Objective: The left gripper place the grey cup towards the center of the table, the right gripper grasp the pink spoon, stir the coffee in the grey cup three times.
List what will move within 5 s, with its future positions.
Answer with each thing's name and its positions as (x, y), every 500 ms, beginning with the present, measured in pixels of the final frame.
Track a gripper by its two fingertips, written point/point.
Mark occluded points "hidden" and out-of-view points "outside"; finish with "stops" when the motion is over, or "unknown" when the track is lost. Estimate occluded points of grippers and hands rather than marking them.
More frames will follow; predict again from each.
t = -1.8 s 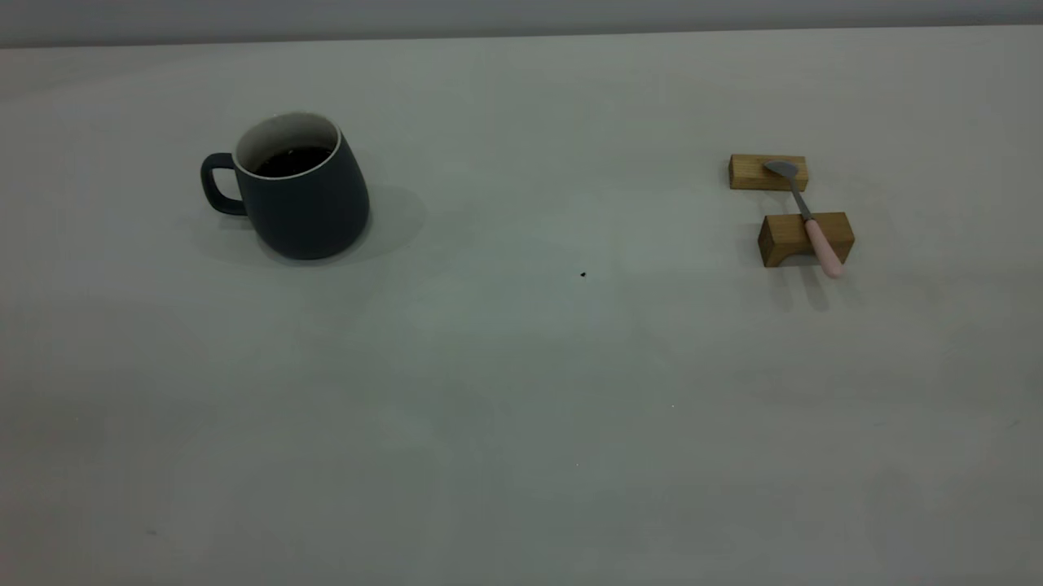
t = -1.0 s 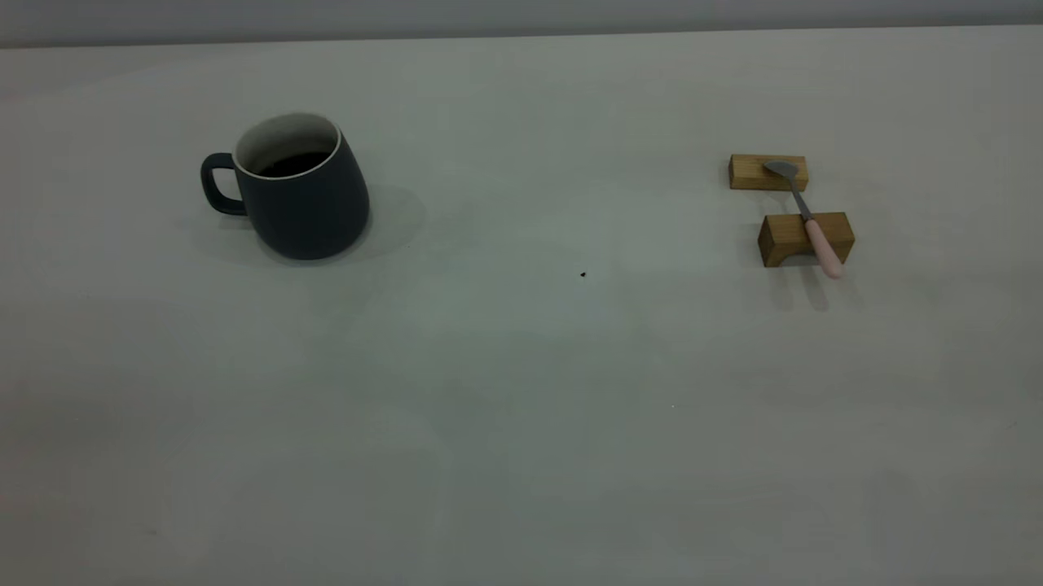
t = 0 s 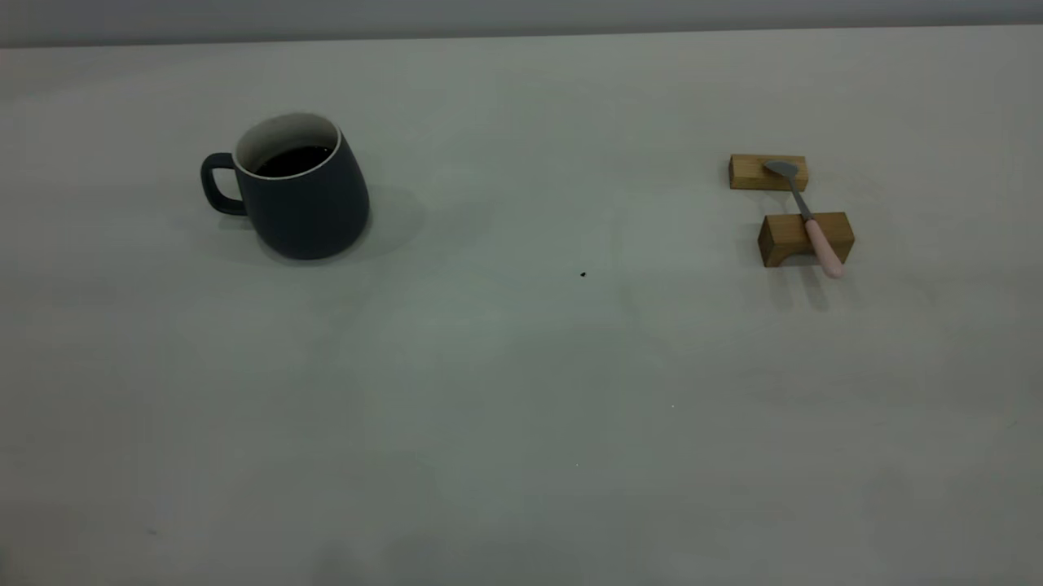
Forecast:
dark grey cup with coffee: (295, 186) (295, 186) (295, 186) (307, 184) (368, 181) (473, 182) (508, 184) stops
robot's left gripper: outside outside (32, 96)/(57, 137) (209, 136)/(213, 173) (309, 165)/(308, 203) (429, 158)/(432, 200) (429, 134)/(435, 175) outside outside outside outside

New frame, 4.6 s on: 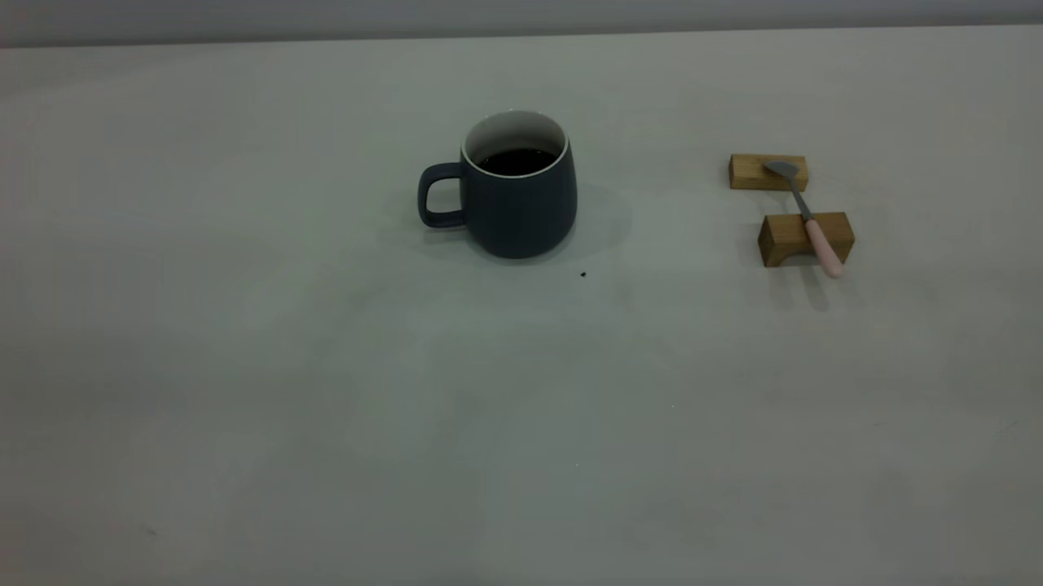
robot's right gripper: outside outside outside outside outside (896, 164)/(975, 169) (811, 217)/(880, 222) (795, 249)/(862, 249) (785, 235)/(852, 236) (785, 250)/(851, 251) (793, 267)/(838, 267)

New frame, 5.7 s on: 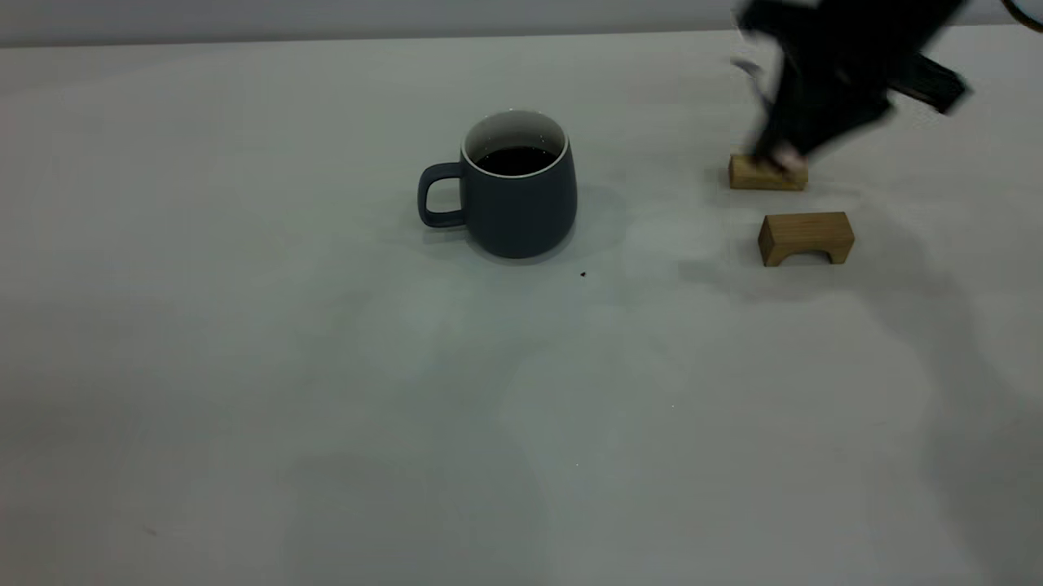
pink-handled spoon: (769, 116) (595, 25) (553, 34) (545, 69) (528, 98) (508, 99) (544, 120) (537, 111) (531, 103) (511, 124) (521, 117)
robot's right gripper: (765, 164)/(781, 169) (536, 27)/(544, 49) outside (473, 34)/(470, 45) (501, 52)/(500, 63) (476, 49)/(475, 60) (514, 78)/(515, 91) (482, 42)/(481, 54) (511, 65)/(511, 79) (465, 73)/(466, 87) (494, 71)/(495, 85)

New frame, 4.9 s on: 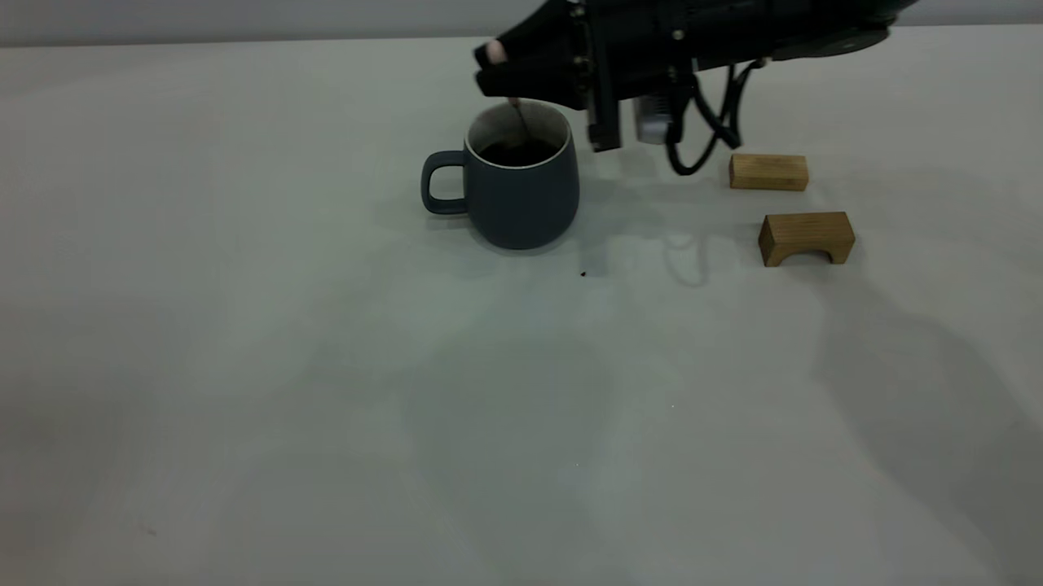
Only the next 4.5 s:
pink-handled spoon: (517, 111) (535, 142) (524, 147) (515, 156) (505, 165) stops
robot's right gripper: (481, 65)/(482, 80) (505, 106)/(508, 121) (493, 113)/(497, 128) (493, 112)/(523, 163) (599, 4)/(632, 10) outside outside outside outside outside

